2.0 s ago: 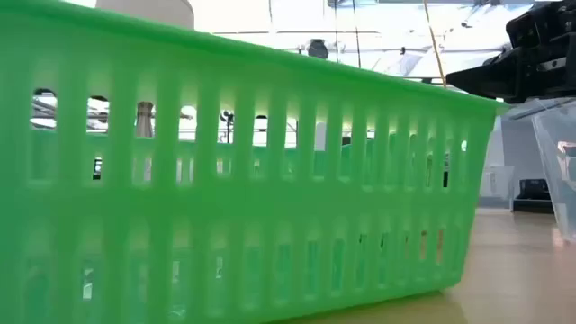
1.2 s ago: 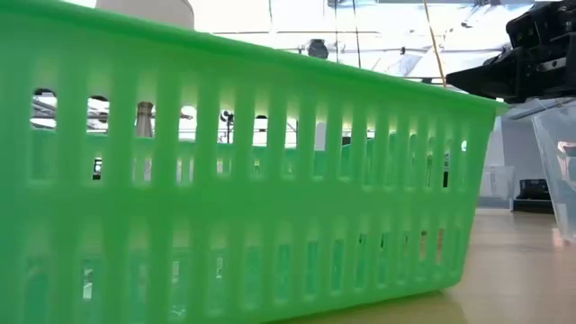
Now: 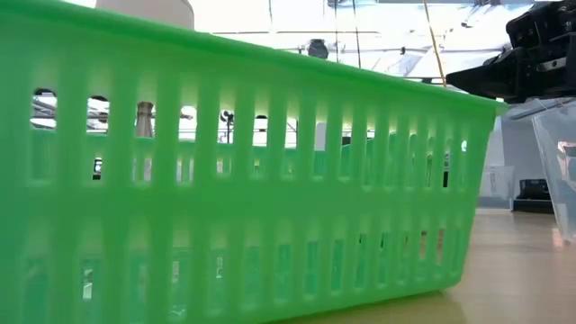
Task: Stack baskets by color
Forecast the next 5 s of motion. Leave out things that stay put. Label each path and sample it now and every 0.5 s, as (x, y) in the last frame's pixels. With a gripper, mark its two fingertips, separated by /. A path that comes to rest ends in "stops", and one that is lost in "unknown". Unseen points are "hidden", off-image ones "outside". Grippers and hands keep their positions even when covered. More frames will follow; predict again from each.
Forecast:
right gripper: (445, 76)/(446, 82) (445, 76)/(446, 82) (445, 76)/(446, 82) (446, 40)/(446, 45) (437, 0)/(441, 2) outside outside outside outside outside (416, 153)/(432, 160)

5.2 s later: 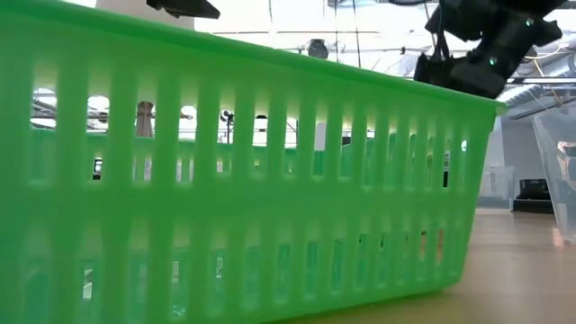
small black mesh basket: hidden hidden hidden hidden (347, 140) (345, 116) (346, 94) (346, 84) (343, 84) (327, 92) (298, 116)
left gripper: (220, 14)/(217, 18) (240, 26)/(237, 30) (260, 38)/(257, 42) (273, 42)/(269, 46) (284, 25)/(281, 30) (322, 22)/(315, 28) (349, 54)/(336, 60) (359, 86)/(343, 92) (352, 86)/(345, 92) (331, 93)/(324, 97) (299, 117)/(292, 120)
right gripper: (416, 153)/(432, 160) (419, 171)/(433, 177) (422, 189)/(433, 195) (423, 195)/(431, 199) (390, 154)/(394, 159) (363, 101)/(366, 107) (356, 79)/(359, 85) (352, 71)/(355, 76) (353, 69)/(357, 76) (362, 60)/(367, 72) (374, 59)/(379, 71)

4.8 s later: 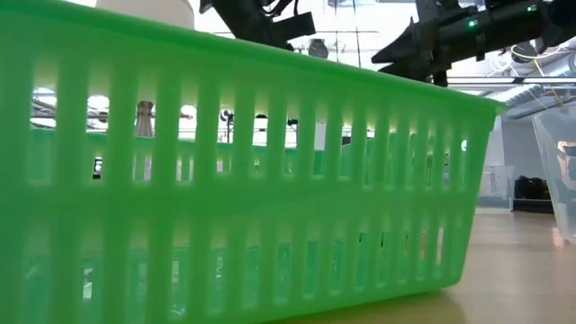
small black mesh basket: (303, 101) (290, 139) hidden hidden hidden hidden hidden hidden hidden hidden hidden
left gripper: (304, 103)/(297, 106) (292, 139)/(284, 141) (279, 184)/(272, 186) (280, 188)/(273, 190) (283, 188)/(272, 190) (288, 186)/(269, 188) (291, 176)/(266, 179) (288, 134)/(262, 138) (284, 105)/(256, 109) (271, 128)/(241, 126) (261, 153)/(234, 149)

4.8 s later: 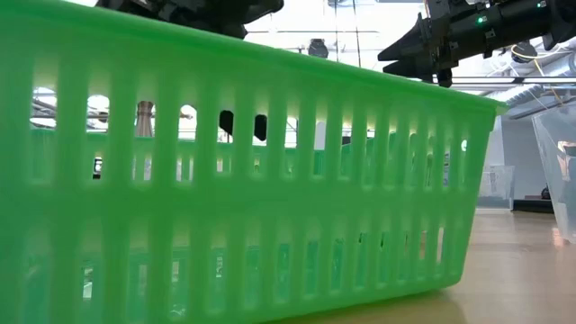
left gripper: (263, 141)/(232, 137) (259, 170)/(237, 168) (256, 198)/(242, 199) (272, 188)/(261, 190) (292, 168)/(283, 171) (313, 148)/(305, 151) (316, 146)/(308, 150) (319, 140)/(312, 144) (327, 129)/(314, 135) (309, 111)/(289, 117) (282, 95)/(258, 101)
right gripper: (377, 58)/(383, 69) (377, 58)/(383, 69) (377, 58)/(383, 69) (372, 64)/(378, 76) (365, 72)/(373, 84) (358, 79)/(368, 93) (355, 101)/(370, 114) (357, 116)/(369, 125) (359, 120)/(366, 126) (359, 125)/(364, 129) (363, 131)/(367, 136)

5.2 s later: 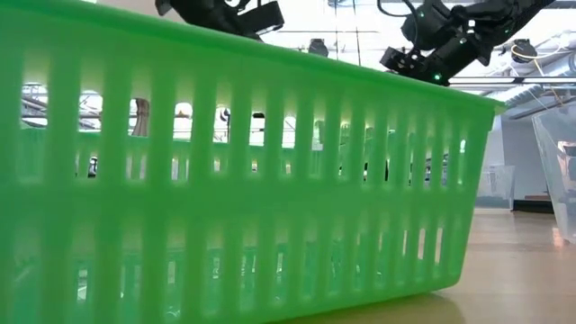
small green mesh basket: (347, 148) (364, 164) hidden hidden hidden hidden hidden hidden hidden hidden hidden
left gripper: (275, 93)/(252, 99) (279, 93)/(256, 99) (279, 93)/(256, 99) (279, 93)/(256, 99) (279, 93)/(256, 99) (279, 93)/(256, 99) (267, 94)/(243, 100) (231, 104)/(202, 108) (184, 121)/(148, 121) (201, 127)/(176, 127) (219, 133)/(205, 134)
right gripper: (367, 135)/(372, 140) (383, 151)/(387, 155) (383, 176)/(387, 180) (384, 178)/(389, 182) (382, 191)/(389, 195) (378, 195)/(394, 199) (373, 163)/(392, 170) (366, 124)/(383, 133) (358, 95)/(374, 104) (343, 80)/(359, 87) (328, 65)/(343, 70)

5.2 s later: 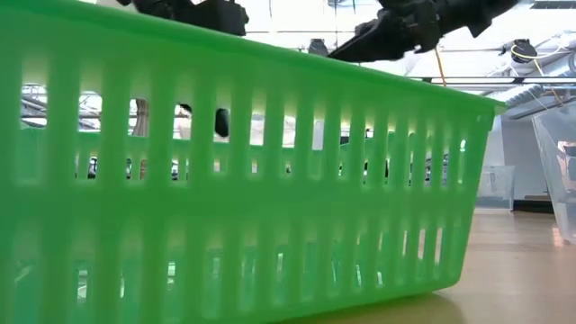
translucent white basket: (239, 140) (263, 135) (261, 137) (237, 154) (233, 158) (256, 146) (274, 141) (284, 136) (305, 119) (363, 97) (400, 92)
left gripper: (226, 135)/(216, 137) (239, 128)/(231, 132) (237, 132)/(229, 135) (208, 142)/(200, 145) (197, 145)/(188, 149) (209, 139)/(201, 142) (226, 130)/(217, 134) (244, 117)/(231, 122) (241, 105)/(217, 111) (230, 109)/(198, 111) (227, 125)/(191, 120)
right gripper: (322, 59)/(337, 63) (311, 101)/(332, 110) (317, 104)/(337, 113) (345, 104)/(367, 112) (357, 109)/(382, 117) (345, 118)/(371, 128) (341, 126)/(362, 135) (352, 131)/(363, 137) (372, 104)/(378, 109) (406, 67)/(413, 71) (423, 59)/(429, 62)

